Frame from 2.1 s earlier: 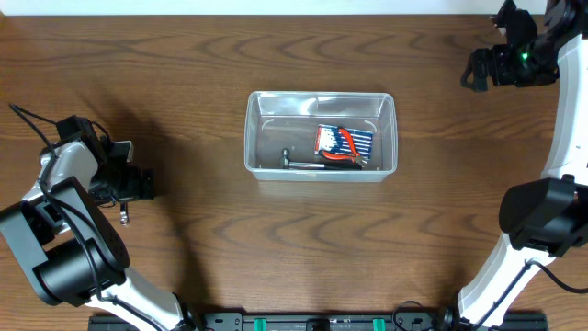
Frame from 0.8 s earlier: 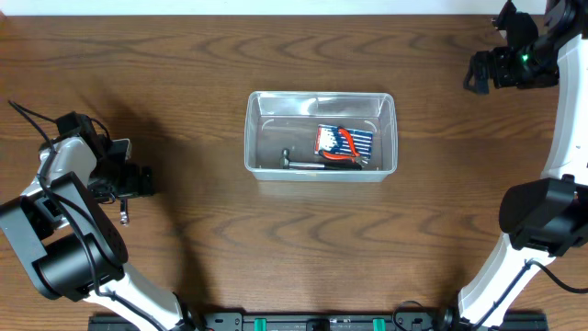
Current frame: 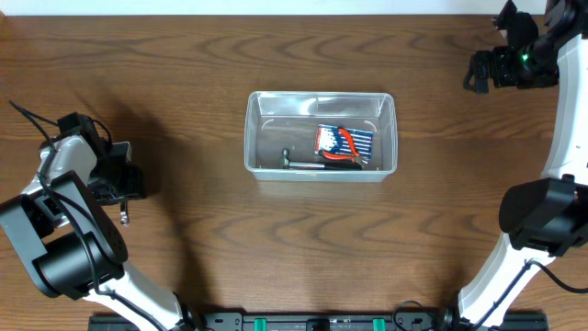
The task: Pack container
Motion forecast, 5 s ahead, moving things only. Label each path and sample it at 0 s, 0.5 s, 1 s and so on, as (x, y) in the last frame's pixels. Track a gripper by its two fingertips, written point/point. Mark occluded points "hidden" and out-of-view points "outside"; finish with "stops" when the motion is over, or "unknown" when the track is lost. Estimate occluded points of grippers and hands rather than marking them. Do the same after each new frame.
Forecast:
silver metal wrench: (123, 191) (124, 191) (124, 191) (127, 181) (230, 18) (282, 108) (300, 146) stops
robot's left gripper: (120, 200)/(142, 197) (124, 202)/(135, 201) (126, 203)/(127, 203) (130, 189)/(131, 189) (249, 74)/(250, 75) (312, 138)/(312, 138) (295, 131)/(301, 157) (282, 86)/(299, 130) (132, 73)/(185, 86) (140, 117)/(191, 124) (145, 178)/(203, 193)
robot's right gripper: (467, 83)/(512, 81) (466, 84)/(512, 81) (466, 84)/(512, 82) (467, 81)/(513, 78) (467, 80)/(513, 77) (467, 79)/(513, 76) (467, 79)/(513, 76) (468, 71)/(514, 69) (431, 43)/(479, 34) (448, 78)/(501, 72) (452, 127)/(516, 116)

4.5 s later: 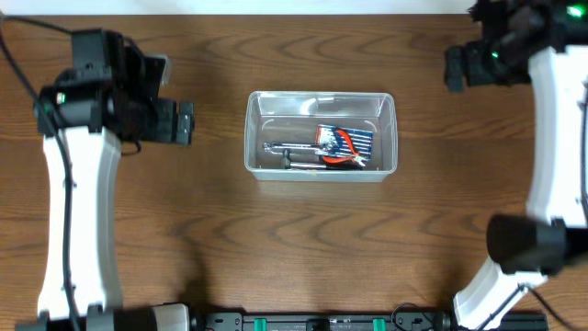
robot's left gripper: (140, 117)/(191, 124) (145, 178)/(203, 193) (155, 201)/(208, 214) (155, 201)/(209, 214) (155, 201)/(209, 214) (155, 201)/(209, 214) (155, 201)/(209, 214) (155, 201)/(209, 214) (160, 203)/(213, 217) (159, 177)/(213, 186) (168, 183)/(218, 192)
robot's right gripper: (448, 78)/(501, 72) (452, 127)/(516, 116) (431, 193)/(483, 187) (432, 203)/(484, 196) (441, 201)/(495, 197) (418, 190)/(467, 182) stops

